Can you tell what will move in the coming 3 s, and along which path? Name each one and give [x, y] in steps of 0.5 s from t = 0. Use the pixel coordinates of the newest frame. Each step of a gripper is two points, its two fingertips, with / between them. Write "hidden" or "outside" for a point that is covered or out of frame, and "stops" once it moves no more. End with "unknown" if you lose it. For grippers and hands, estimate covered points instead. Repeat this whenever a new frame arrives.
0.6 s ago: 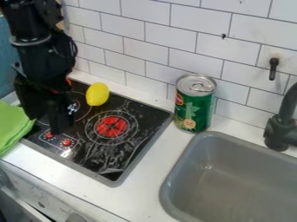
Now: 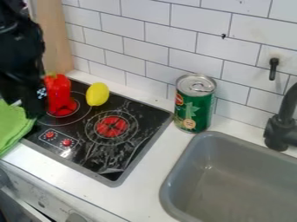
green cloth: [4, 127] [4, 127] [4, 127] [4, 128] [17, 135] [49, 152] [69, 163]
black robot gripper: [33, 118]/[10, 103] [15, 118]/[4, 105] [3, 124]/[0, 111] [3, 136]/[0, 124] [17, 152]/[10, 141] [54, 171]/[37, 160] [76, 182]/[52, 172]

